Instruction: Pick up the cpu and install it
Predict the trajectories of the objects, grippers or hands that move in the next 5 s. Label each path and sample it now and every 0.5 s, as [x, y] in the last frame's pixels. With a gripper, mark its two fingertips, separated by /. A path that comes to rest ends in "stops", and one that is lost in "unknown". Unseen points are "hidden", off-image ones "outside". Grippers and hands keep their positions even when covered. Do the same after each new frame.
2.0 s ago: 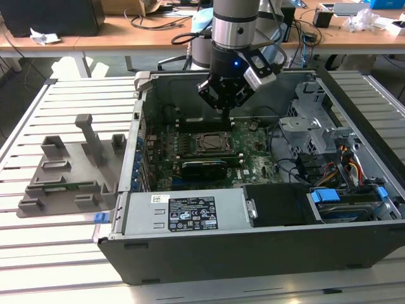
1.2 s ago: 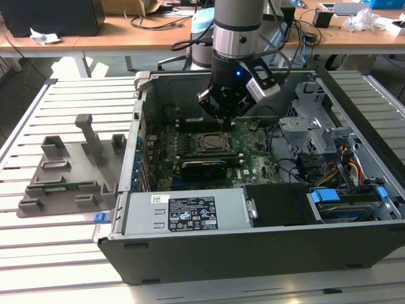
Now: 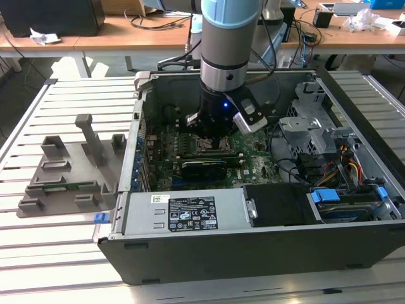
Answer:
gripper: [215, 151]/[215, 151] [213, 153]/[213, 153] [211, 157]/[211, 157] [212, 160]/[212, 160] [221, 160]/[221, 160] [230, 159]/[230, 159] [231, 157]/[231, 157] [230, 155]/[230, 155] [224, 154]/[224, 154] [213, 156]/[213, 156] [204, 157]/[204, 157]

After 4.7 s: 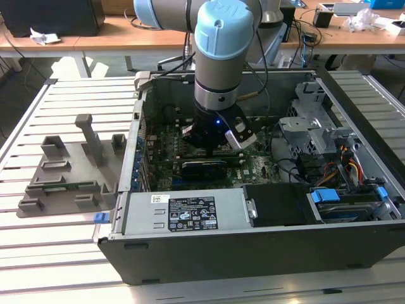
gripper: [208, 157]/[208, 157] [200, 157]/[200, 158] [192, 158]/[191, 158] [191, 157]/[191, 157] [194, 156]/[194, 156] [196, 155]/[196, 155] [197, 154]/[196, 154] [197, 145]/[196, 145] [197, 139]/[196, 139] [207, 138]/[207, 138] [208, 145]/[208, 145]

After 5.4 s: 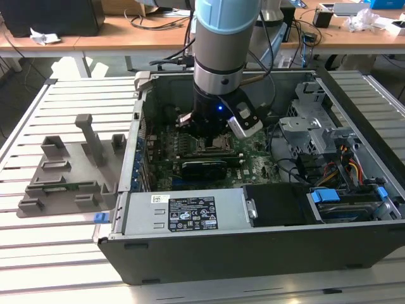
gripper: [208, 148]/[208, 148] [208, 152]/[208, 152] [208, 155]/[208, 155] [209, 156]/[209, 156] [219, 158]/[219, 158] [223, 154]/[223, 154] [220, 154]/[220, 154] [214, 155]/[214, 155] [208, 156]/[208, 156] [203, 157]/[203, 157] [199, 157]/[199, 157]

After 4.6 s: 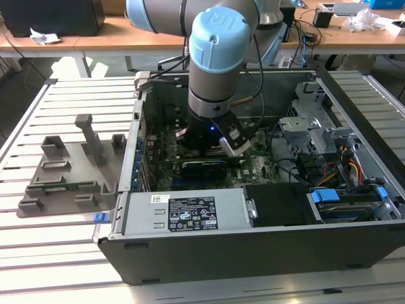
gripper: [202, 157]/[202, 157] [198, 158]/[198, 158] [195, 158]/[195, 158] [194, 156]/[194, 156] [194, 156]/[194, 156] [194, 155]/[194, 155] [195, 150]/[195, 150] [205, 148]/[205, 148] [214, 145]/[214, 145] stops

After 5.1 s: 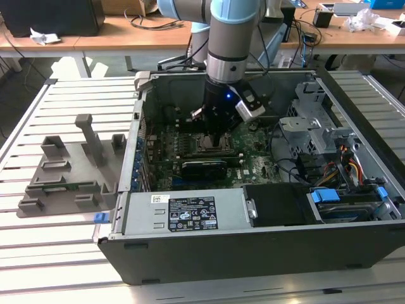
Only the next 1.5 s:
gripper: [215, 148]/[215, 148] [215, 136]/[215, 136] [215, 131]/[215, 131] [215, 126]/[214, 126]

